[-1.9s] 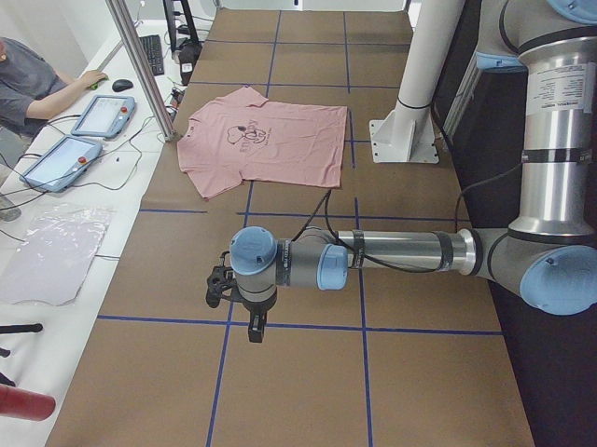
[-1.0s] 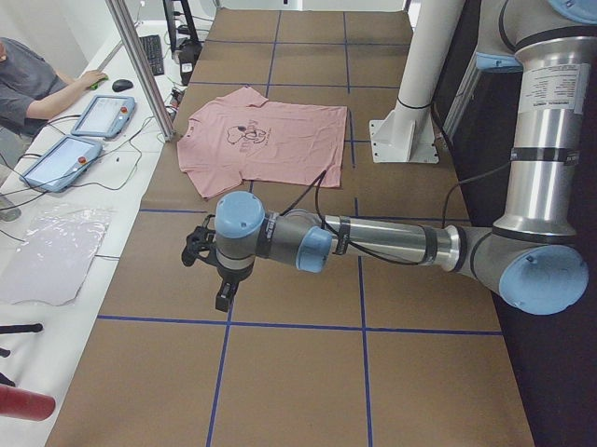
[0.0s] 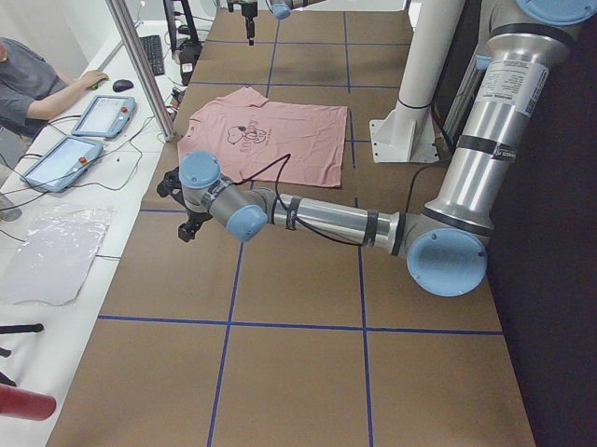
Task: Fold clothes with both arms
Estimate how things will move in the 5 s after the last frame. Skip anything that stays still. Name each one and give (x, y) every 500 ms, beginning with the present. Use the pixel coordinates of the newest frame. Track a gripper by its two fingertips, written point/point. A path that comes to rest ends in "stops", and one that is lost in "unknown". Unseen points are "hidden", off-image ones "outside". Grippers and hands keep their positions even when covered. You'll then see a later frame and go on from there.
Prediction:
robot's left gripper: (185, 228)/(205, 206) (184, 212)/(199, 191) (188, 204)/(201, 182) stops
robot's right gripper: (248, 55)/(246, 48) (241, 81)/(242, 73) (243, 91)/(243, 81) (243, 92)/(244, 82) (245, 92)/(246, 82) (245, 91)/(246, 85) (244, 88)/(244, 87) (239, 87)/(239, 87) (228, 98)/(228, 98) (220, 108)/(220, 108) (222, 115)/(222, 109)

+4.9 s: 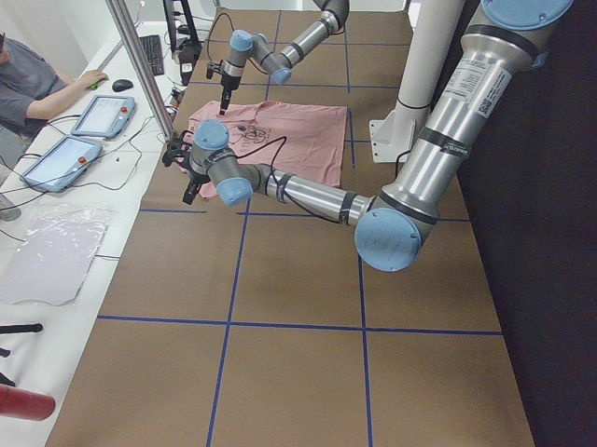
robot's left gripper: (190, 201)/(202, 179) (203, 186)/(211, 166) (207, 187)/(212, 169) (199, 201)/(204, 184) (198, 202)/(203, 186) (201, 201)/(205, 186) (203, 200)/(207, 187) (204, 193)/(204, 192) (207, 167)/(207, 167) (224, 139)/(224, 139) (227, 138)/(226, 135)
robot's right gripper: (221, 115)/(222, 109) (231, 111)/(234, 101) (247, 88)/(251, 79) (250, 83)/(253, 75) stops

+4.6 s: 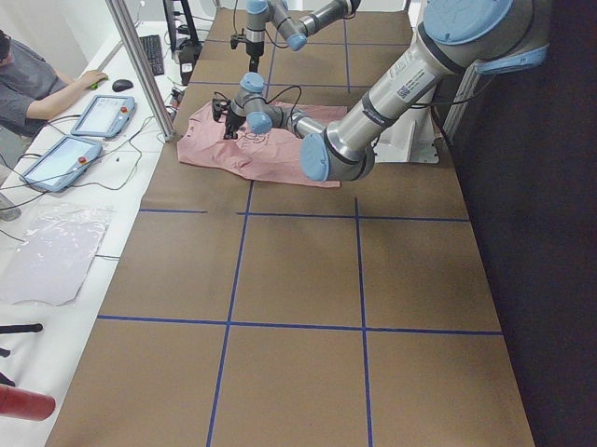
robot's left gripper: (226, 139)/(226, 139) (228, 137)/(227, 128) (242, 137)/(241, 118) (264, 143)/(265, 125) (276, 146)/(278, 127) stops
robot's right gripper: (252, 85)/(255, 76) (253, 86)/(255, 77) (262, 83)/(264, 74) (294, 92)/(296, 82) (322, 107)/(325, 97) (336, 111)/(339, 101) (338, 112)/(341, 101) (339, 112)/(342, 102) (342, 114)/(345, 104) (343, 113)/(344, 106) (343, 112)/(344, 109)

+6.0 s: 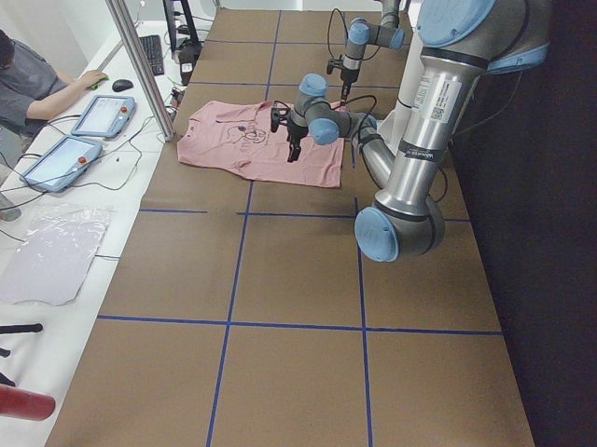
pink printed T-shirt: (264, 142) (264, 142) (264, 142) (264, 141) (264, 141) (264, 140) (268, 136) (278, 135) (289, 136) (282, 137) (274, 138)
robot's left gripper: (303, 172)/(301, 153) (333, 188)/(327, 170) (340, 191)/(333, 174) (340, 194)/(333, 178) (338, 191)/(334, 182) (336, 182)/(336, 181) (342, 160)/(341, 159) (365, 144)/(365, 143) (370, 139)/(370, 139) (334, 136)/(334, 136) (289, 141)/(289, 140)
robot's right gripper: (341, 105)/(341, 105) (340, 105)/(340, 105) (339, 104)/(339, 104) (339, 104)/(339, 104) (339, 103)/(339, 103) (339, 102)/(339, 102) (343, 92)/(343, 92) (367, 88)/(367, 88) (362, 83)/(362, 83) (321, 83)/(321, 83) (285, 83)/(285, 82)

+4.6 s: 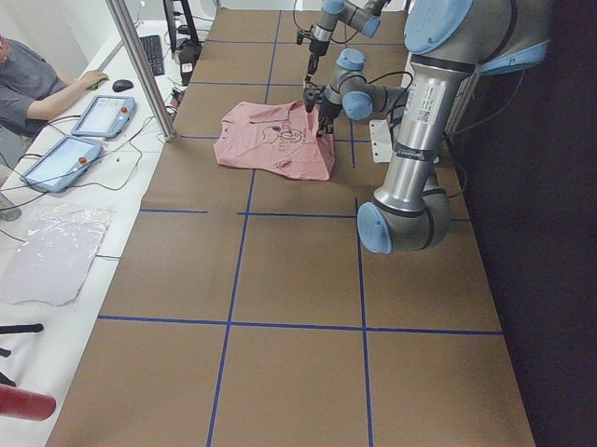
pink printed T-shirt: (280, 138) (271, 138) (267, 138) (263, 137) (260, 137) stops
robot's left gripper: (320, 136)/(320, 136) (276, 142)/(276, 142) (243, 157)/(243, 156) (230, 161)/(230, 161) (219, 163)/(219, 163) (217, 161)/(217, 161) (217, 159)/(217, 158) (219, 163)/(217, 146) (220, 156)/(218, 137) (222, 153)/(220, 134) (224, 153)/(222, 134)
robot's right gripper: (309, 82)/(309, 82) (278, 83)/(278, 83) (255, 85)/(255, 85) (239, 88)/(239, 88) (235, 89)/(235, 89) (234, 89)/(234, 89) (235, 91)/(235, 90) (238, 95)/(241, 87) (263, 94)/(267, 87) (281, 99)/(288, 92) (288, 103)/(295, 95)

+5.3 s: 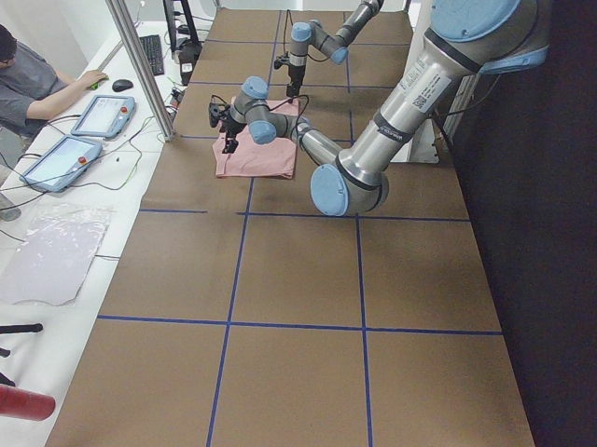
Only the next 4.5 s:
pink printed T-shirt: (257, 139) (258, 138) (263, 136) (299, 121) (317, 116) stops
robot's left gripper: (224, 153)/(222, 134) (224, 154)/(222, 135) (224, 154)/(222, 135) (227, 151)/(225, 131) (234, 148)/(231, 129) (255, 145)/(252, 126) (298, 150)/(290, 133) (317, 160)/(308, 145) (323, 162)/(313, 149) (323, 160)/(319, 154)
robot's right gripper: (290, 104)/(296, 97) (294, 104)/(295, 103) (304, 99)/(304, 98) (344, 92)/(344, 92) (374, 93)/(374, 92) (362, 91)/(366, 82) (329, 77)/(337, 70) (317, 71)/(325, 67) stops

